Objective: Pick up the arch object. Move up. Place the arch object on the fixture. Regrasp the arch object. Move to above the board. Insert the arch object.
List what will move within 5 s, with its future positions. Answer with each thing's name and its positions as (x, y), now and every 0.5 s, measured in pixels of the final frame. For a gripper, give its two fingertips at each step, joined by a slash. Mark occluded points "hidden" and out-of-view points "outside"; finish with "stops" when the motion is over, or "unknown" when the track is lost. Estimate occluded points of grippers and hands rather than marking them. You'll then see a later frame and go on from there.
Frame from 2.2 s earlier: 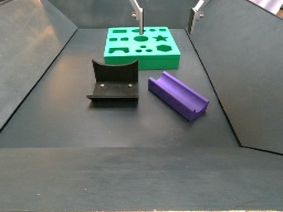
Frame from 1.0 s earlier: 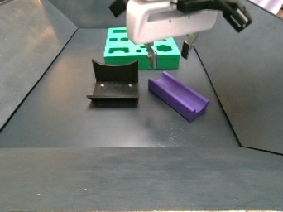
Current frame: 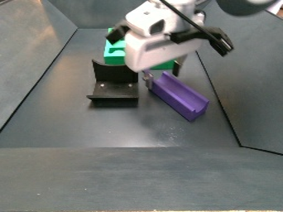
purple arch block: (178, 96) (178, 96) (181, 95) (184, 95) (186, 92) (189, 83) (193, 71) (198, 55) (198, 38) (173, 33) (148, 28)
gripper: (150, 86)/(173, 76) (155, 93)/(176, 82) (160, 89)/(170, 85) (163, 90)/(172, 85) (164, 89)/(173, 84) (165, 78)/(175, 74) (165, 67)/(176, 63) (167, 52)/(178, 49) (170, 34)/(182, 31) (158, 23)/(172, 22) (137, 22)/(153, 23)

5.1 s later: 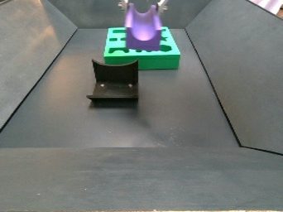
purple arch block: (143, 27) (129, 27) (113, 27) (116, 28) (116, 31) (116, 48) (115, 65) stops
gripper: (133, 22)/(150, 23) (122, 18)/(138, 20) (107, 16)/(123, 17) (108, 14)/(124, 14) (108, 12)/(124, 11) (110, 32)/(124, 32) (110, 49)/(124, 49) (99, 41)/(131, 42) (95, 15)/(130, 16) outside outside

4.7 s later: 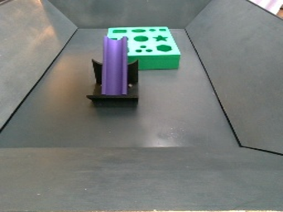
gripper: outside outside outside outside outside outside outside outside (94, 7)/(131, 4) (98, 35)/(131, 32) (100, 54)/(131, 52)

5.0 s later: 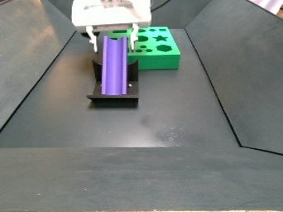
purple arch block: (115, 66) (107, 60) (90, 36) (76, 10) (100, 2) (134, 0) hidden hidden hidden (130, 10) (127, 12)
gripper: (100, 54)/(131, 52) (99, 45)/(114, 44) (83, 22)/(101, 21) outside outside outside outside outside outside outside (116, 8)/(129, 9)

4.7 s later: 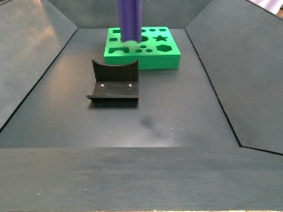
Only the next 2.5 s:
purple arch block: (130, 10) (126, 14) (121, 18) (118, 22) (118, 25) (118, 32)
gripper: outside (110, 10)/(124, 11) (102, 11)/(116, 12) (112, 9)/(125, 10) (110, 12)/(123, 13) (111, 24)/(123, 24)

